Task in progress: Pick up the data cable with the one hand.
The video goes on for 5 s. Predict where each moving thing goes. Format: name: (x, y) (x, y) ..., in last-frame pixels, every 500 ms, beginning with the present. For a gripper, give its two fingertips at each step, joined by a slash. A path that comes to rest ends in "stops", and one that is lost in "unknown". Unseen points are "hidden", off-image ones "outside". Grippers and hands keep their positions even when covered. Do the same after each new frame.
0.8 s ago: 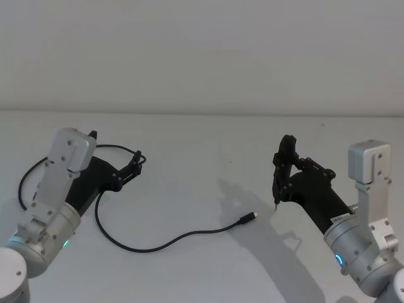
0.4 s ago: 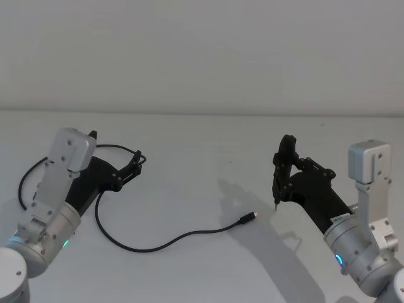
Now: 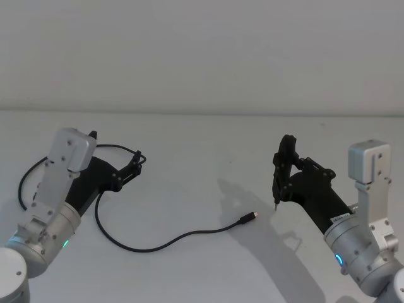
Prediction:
robot's left gripper: (95, 130)/(137, 151) (104, 130)/(145, 152) (125, 133)/(161, 159) (144, 147)/(171, 179) (158, 166)/(178, 201) (170, 179)/(188, 215) (179, 193)/(196, 228) (181, 200)/(197, 234) (182, 201)/(199, 235) (185, 204)/(201, 235) (189, 211)/(198, 229)

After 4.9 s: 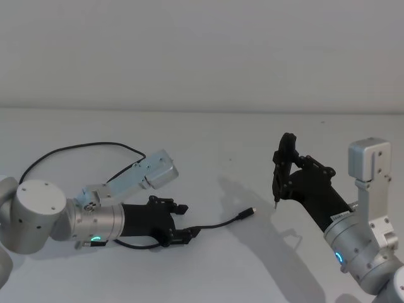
black data cable: (112, 196) (111, 195) (111, 193) (113, 189) (115, 185) (116, 184) stops
black test pen screwdriver: (283, 167) (283, 168) (283, 164) (285, 136) (283, 113) (278, 112) (271, 116) (272, 120) stops
robot's left gripper: (188, 210)/(199, 230) (190, 217)/(193, 223) (191, 218)/(192, 220) (197, 202)/(198, 205) (201, 194)/(202, 196) (202, 191)/(203, 194) stops
robot's right gripper: (277, 153)/(288, 150) (277, 153)/(288, 150) (277, 152)/(289, 148) (281, 114)/(293, 110) (279, 92)/(292, 88) (273, 94)/(285, 90) (266, 98)/(278, 94) (266, 102)/(278, 98) (270, 102)/(282, 98) (268, 105)/(280, 100) (264, 106)/(276, 102)

